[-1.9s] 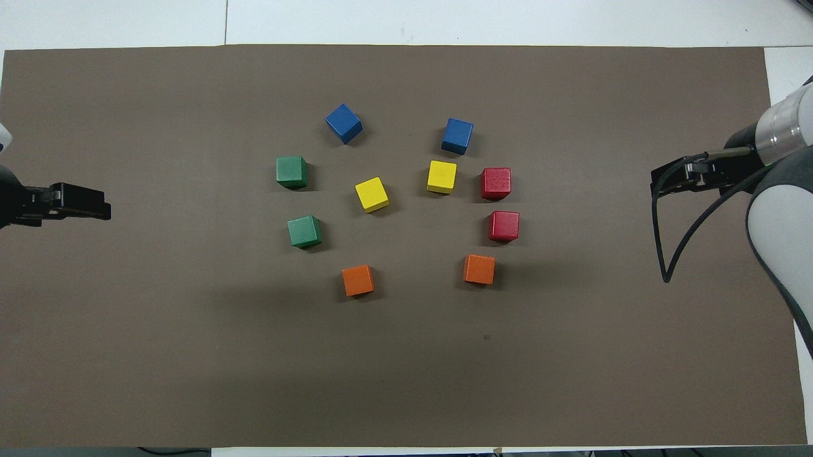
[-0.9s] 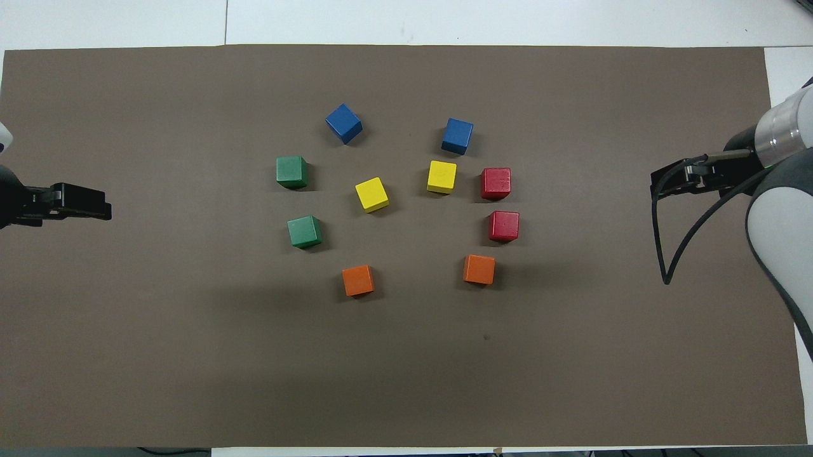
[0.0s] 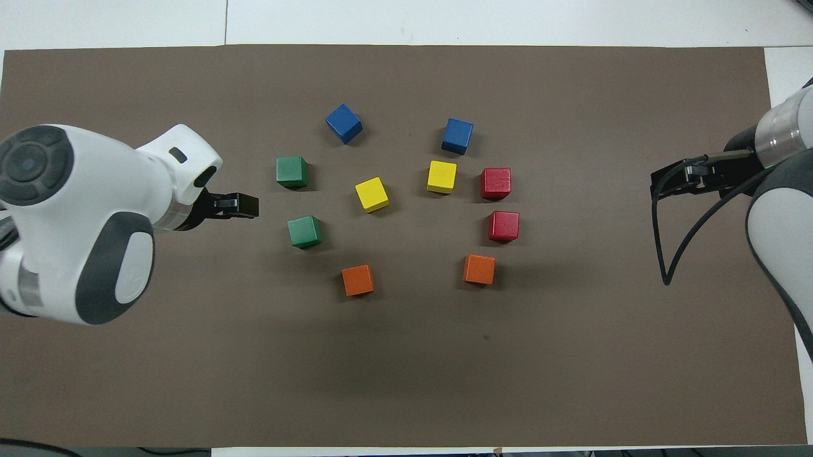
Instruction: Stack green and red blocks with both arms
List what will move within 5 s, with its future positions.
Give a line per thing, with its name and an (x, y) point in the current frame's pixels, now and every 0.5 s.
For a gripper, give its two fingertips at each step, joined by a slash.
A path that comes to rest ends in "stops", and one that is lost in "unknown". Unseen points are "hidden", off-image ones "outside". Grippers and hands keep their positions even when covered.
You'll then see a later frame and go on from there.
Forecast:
green block: (304, 232) (304, 232) (304, 232) (304, 232) (304, 232) (304, 232) (277, 220) (212, 208) (116, 220) (95, 231) (97, 231)
robot's left gripper: (245, 210)/(191, 212) (296, 204)/(249, 210) (318, 212)/(274, 218) (321, 220)/(278, 227) (322, 219)/(279, 224) (319, 222)/(292, 224) (313, 214)/(288, 218) (222, 189)/(195, 195) (105, 212)/(77, 216) (106, 224)/(80, 226) (111, 223)/(85, 225)
robot's right gripper: (721, 190)/(657, 193) (719, 191)/(655, 193) (719, 191)/(655, 193) (720, 191)/(656, 193) (723, 189)/(659, 191) (675, 193)/(610, 190) (582, 206)/(523, 197) (543, 198)/(490, 189) (535, 201)/(486, 192) (542, 227)/(495, 219) (543, 236)/(496, 229)

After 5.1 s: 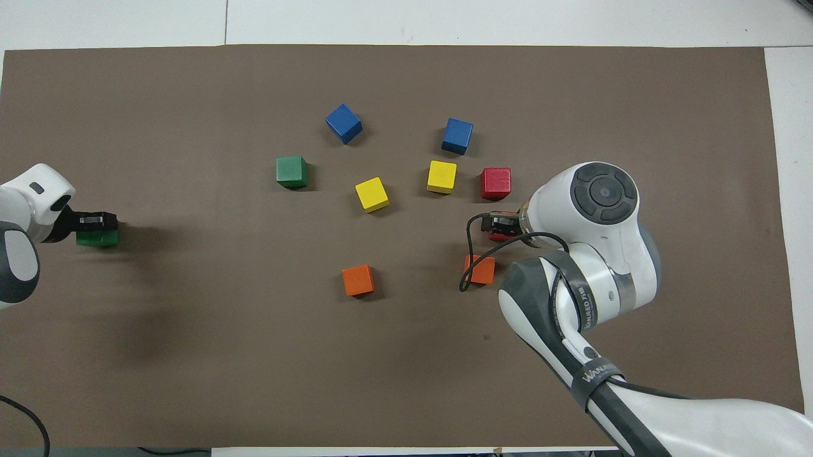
green block: (291, 173) (291, 173) (291, 173) (291, 173) (291, 173) (291, 173) (291, 173) (289, 173) (288, 173) (177, 168) (115, 181)
red block: (504, 226) (504, 226) (504, 226) (570, 196) (634, 171) (638, 180) (645, 197) (642, 199) stops
robot's left gripper: (111, 223)/(85, 224) (117, 223)/(75, 222) (108, 188)/(58, 188) (213, 146)/(165, 160) (273, 138)/(228, 149) (299, 152)/(255, 157) (310, 162)/(267, 166) (303, 163)/(273, 164) (295, 159)/(270, 160) (192, 145)/(163, 147) (95, 185)/(66, 183)
robot's right gripper: (540, 236)/(494, 229) (532, 234)/(487, 228) (525, 235)/(489, 230) (568, 210)/(541, 208) (654, 177)/(627, 180) (651, 190)/(625, 194) (658, 204)/(632, 207) (655, 205)/(630, 209) (652, 205)/(627, 208) (662, 204)/(622, 209) (683, 179)/(634, 184)

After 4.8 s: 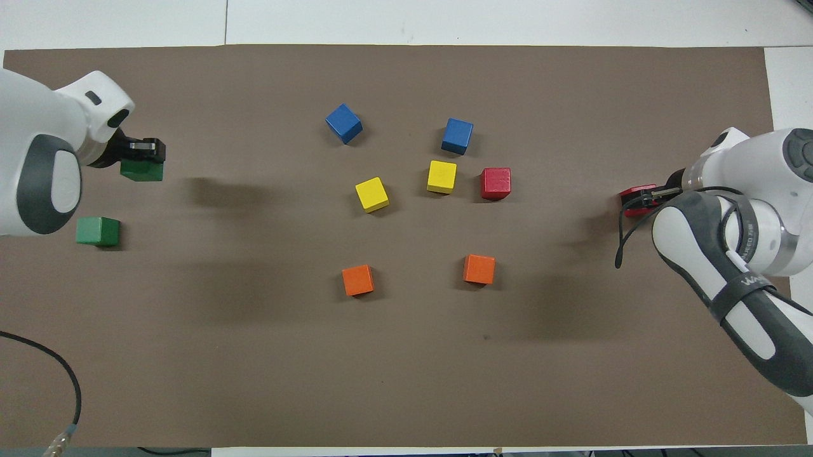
green block: (142, 166) (79, 201) (63, 217) (69, 219) (80, 220) stops
red block: (495, 183) (495, 183) (495, 183) (495, 183) (495, 183) (495, 183) (495, 183) (605, 164) (658, 175) (662, 185) (661, 192)
robot's left gripper: (131, 167)/(102, 167) (68, 202)/(40, 198) (80, 211)/(53, 209) (88, 209)/(61, 208) (93, 212)/(66, 212) (91, 214)/(65, 213) (91, 214)/(65, 214) (97, 215)/(55, 215) (87, 207)/(40, 206) (63, 187)/(8, 185) (54, 194)/outside
robot's right gripper: (677, 194)/(631, 199) (644, 162)/(591, 164) (548, 169)/(498, 163) (534, 165)/(487, 157) (521, 167)/(476, 159) (517, 180)/(474, 173) (512, 182)/(487, 180) (615, 154)/(586, 156) (673, 167)/(645, 171) (675, 183)/(647, 187) (671, 192)/(643, 195)

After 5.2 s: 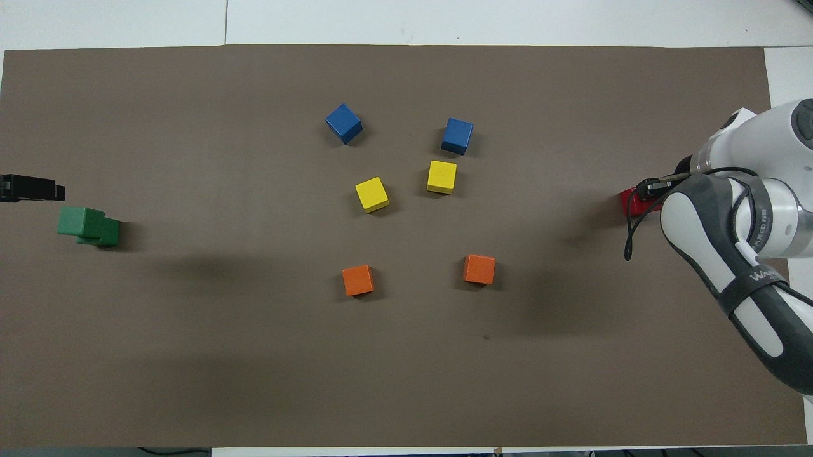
robot's left gripper: (48, 197)/outside (51, 203)/outside (79, 205)/(16, 207) (69, 209)/(2, 210) (84, 206)/(16, 210) (81, 207)/(12, 210) (78, 200)/(7, 203) (76, 197)/(5, 200) (76, 197)/(6, 201) (76, 197)/(5, 201) (82, 197)/(11, 200)
robot's right gripper: (669, 190)/(642, 194) (667, 188)/(640, 193) (665, 186)/(639, 192) (665, 187)/(638, 193) (664, 188)/(637, 194) (662, 189)/(635, 194) (661, 189)/(635, 194) (663, 188)/(634, 194) (674, 170)/(626, 181) (675, 168)/(618, 176) (741, 210)/(673, 216)

